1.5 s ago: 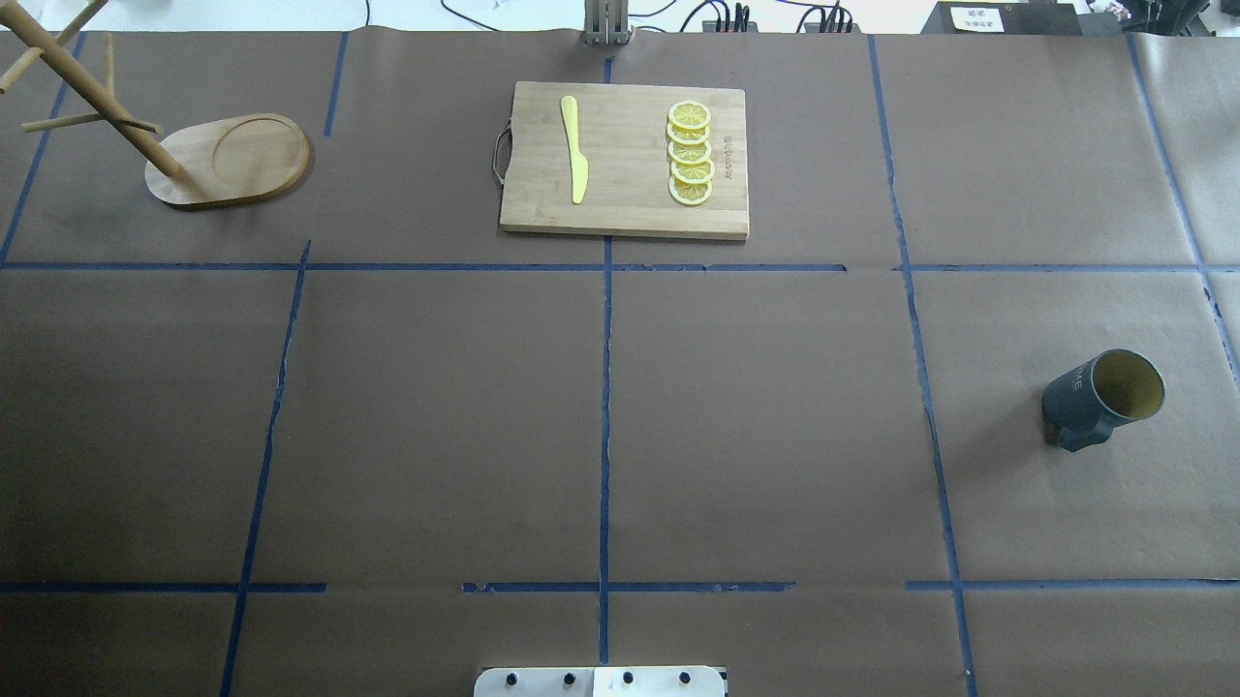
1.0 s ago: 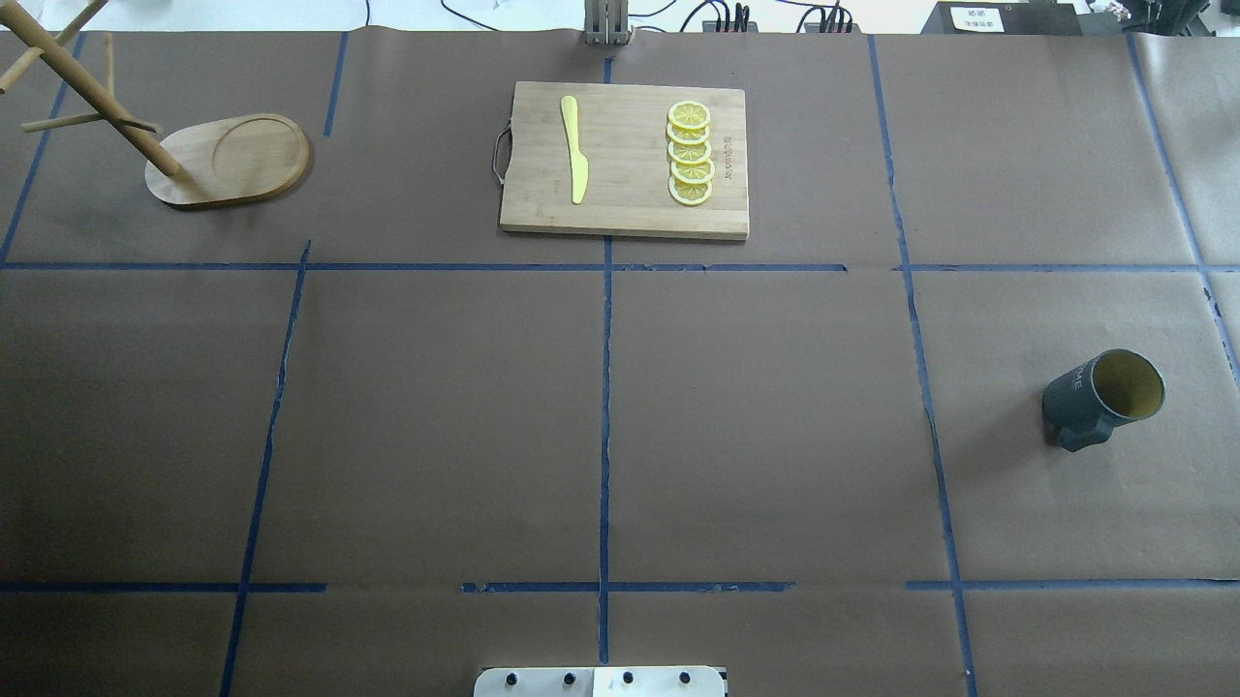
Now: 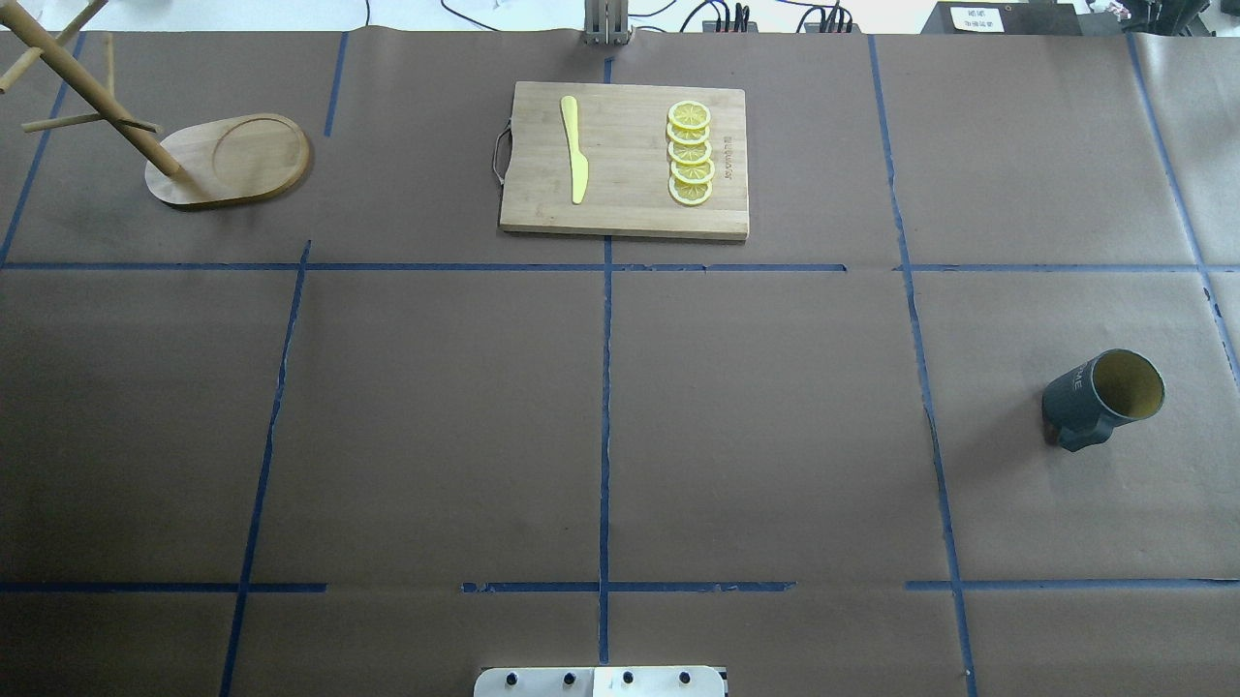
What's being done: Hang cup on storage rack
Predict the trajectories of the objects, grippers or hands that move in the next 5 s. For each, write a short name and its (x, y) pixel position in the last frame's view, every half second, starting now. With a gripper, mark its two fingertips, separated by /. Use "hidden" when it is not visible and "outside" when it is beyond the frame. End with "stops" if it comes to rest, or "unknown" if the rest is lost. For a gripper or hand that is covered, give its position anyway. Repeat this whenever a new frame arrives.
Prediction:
dark teal cup: (1100, 399) (1100, 399) (1100, 399) (1100, 399) (1100, 399) (1100, 399) (1100, 399) (1100, 399) (1100, 399) (1090, 364) (983, 280)
robot's right gripper: outside outside outside outside (1176, 309)/outside (1138, 345)/(1208, 353) (1123, 368)/(1192, 374) (1113, 385)/(1184, 390) (1128, 384)/(1165, 387) (1136, 363)/(1139, 363) (1037, 280)/(1041, 280)

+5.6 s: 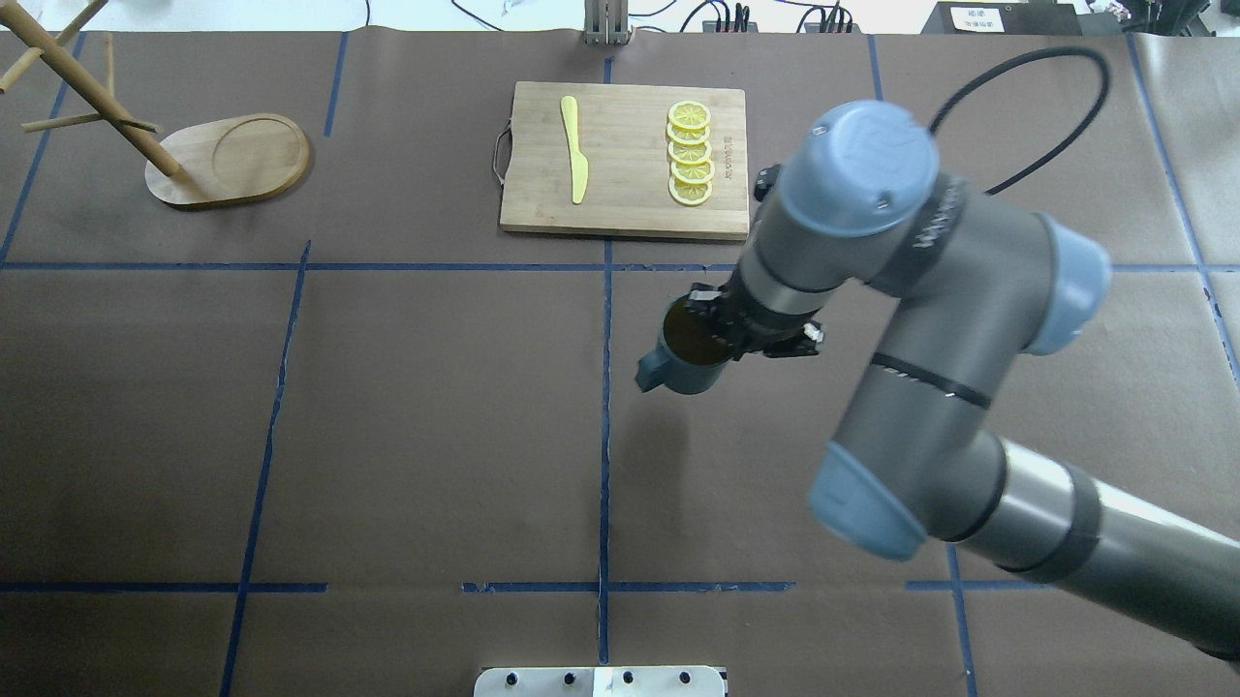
dark teal cup: (688, 347) (598, 376) (589, 387) stops
robot's left gripper: outside outside outside outside outside outside (32, 260)/(93, 290) (252, 286)/(300, 337) (412, 352)/(450, 416) (481, 362)/(518, 419) (501, 398)/(538, 454)
robot's right gripper: (739, 347)/(742, 348) (631, 379)/(635, 380) (624, 391)/(628, 393) (595, 381)/(648, 401) (630, 292)/(704, 328) (737, 225)/(816, 259) (867, 199)/(950, 222) (961, 203)/(1045, 218) (1008, 217)/(1090, 229) stops

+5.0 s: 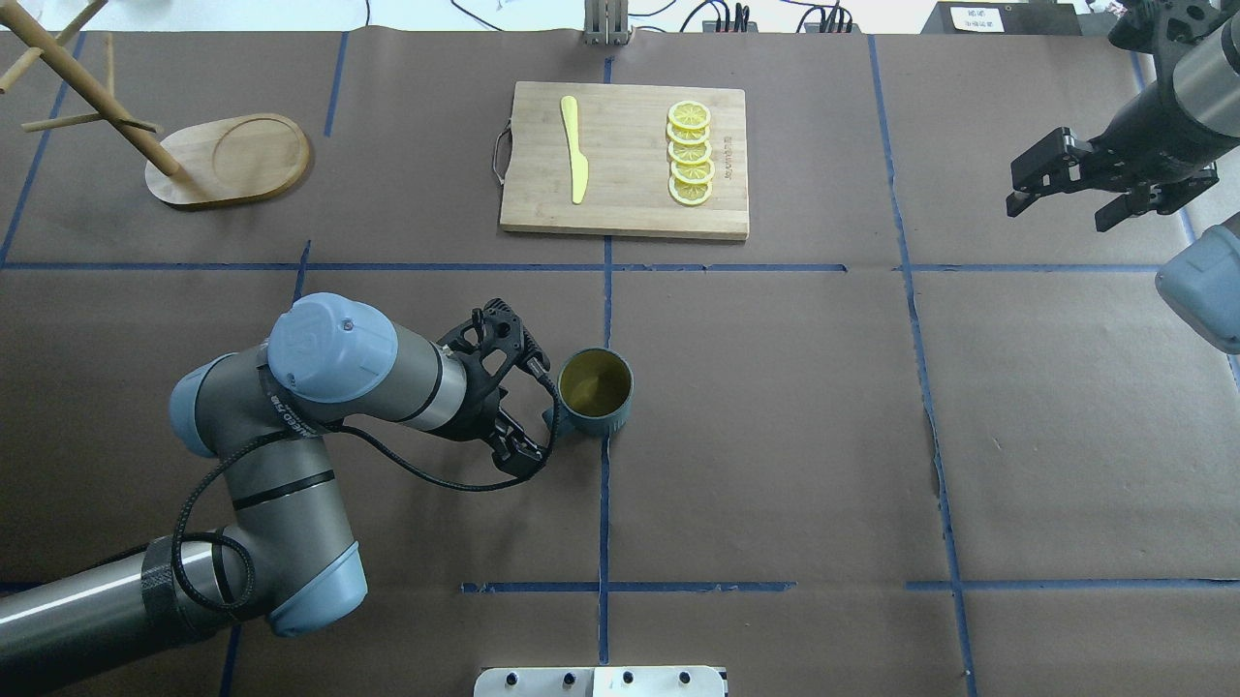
dark teal cup: (591, 393) (591, 393) (591, 393) (591, 387) (591, 375) (579, 340) (501, 211) (390, 87) (303, 53) (219, 19) hidden
robot's left gripper: (501, 400)/(539, 456) (513, 419)/(550, 476) (529, 415)/(566, 472) (534, 407)/(571, 462) (549, 415)/(567, 442) (550, 386)/(560, 398) (479, 262)/(492, 267) (367, 147)/(381, 145) (275, 134)/(287, 125) (230, 52)/(236, 37) outside
robot's right gripper: (1011, 210)/(1094, 223) (1010, 211)/(1093, 224) (1009, 212)/(1092, 225) (1009, 212)/(1092, 225) (1007, 210)/(1090, 222) (1004, 195)/(1088, 208) (1019, 178)/(1103, 194) (1038, 162)/(1122, 179) (1041, 156)/(1125, 173) (1038, 149)/(1123, 166) (1036, 144)/(1121, 161)

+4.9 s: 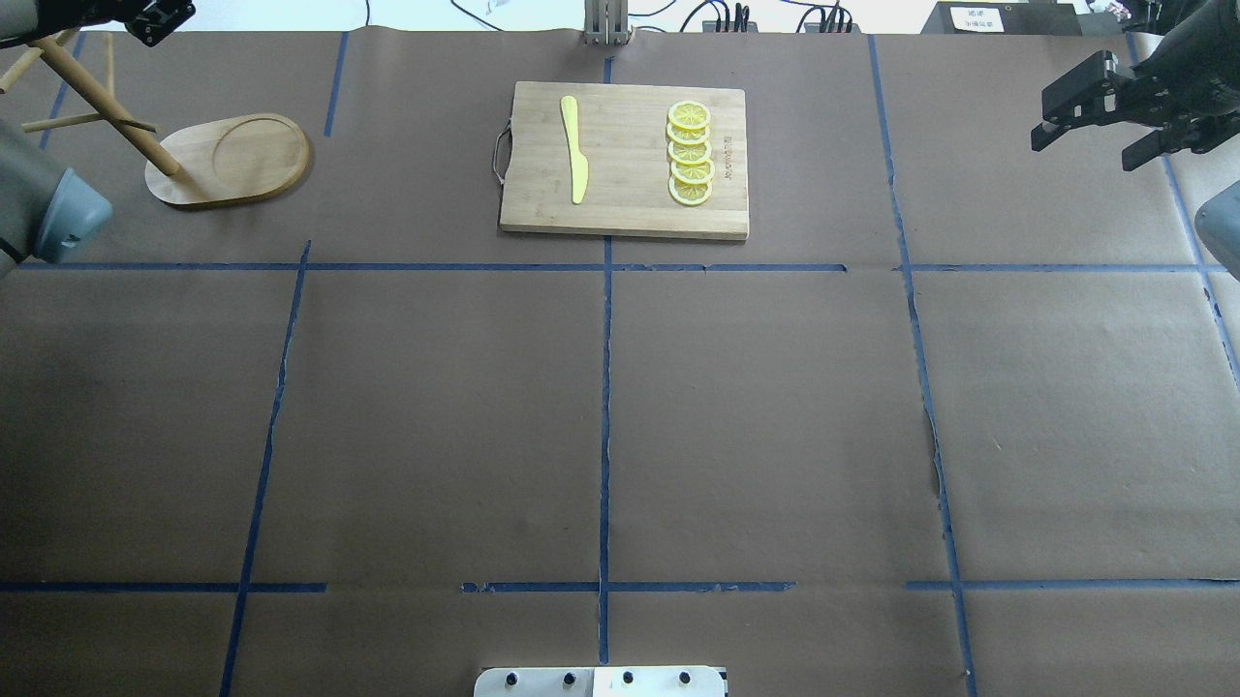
robot's left gripper: outside outside outside outside outside outside outside outside (144, 10)/outside (136, 30)/(124, 11) (124, 43)/(112, 24)

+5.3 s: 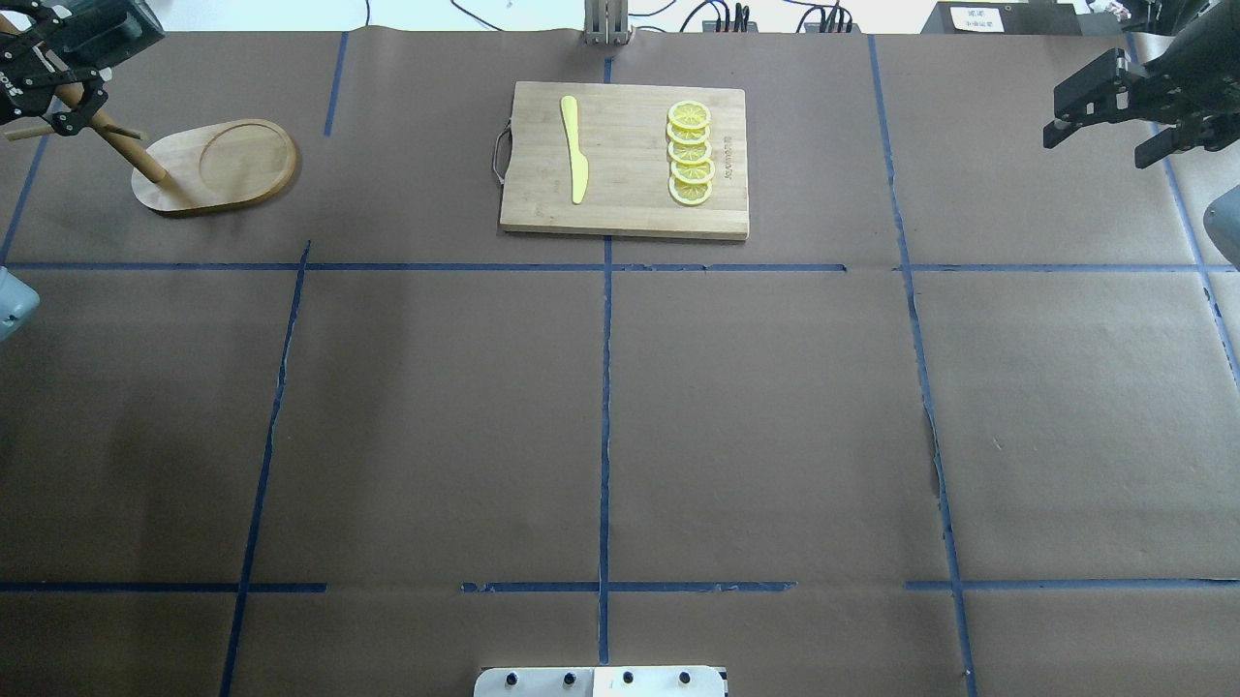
robot's left gripper: (124, 50)/(105, 21) (117, 83)/outside (58, 82)/outside outside outside outside outside outside outside stops
robot's right gripper: (1048, 141)/(1134, 159) (1049, 143)/(1135, 160) (1051, 145)/(1137, 162) (1067, 147)/(1153, 166) (1093, 146)/(1180, 166) (1165, 157)/outside outside outside outside outside outside

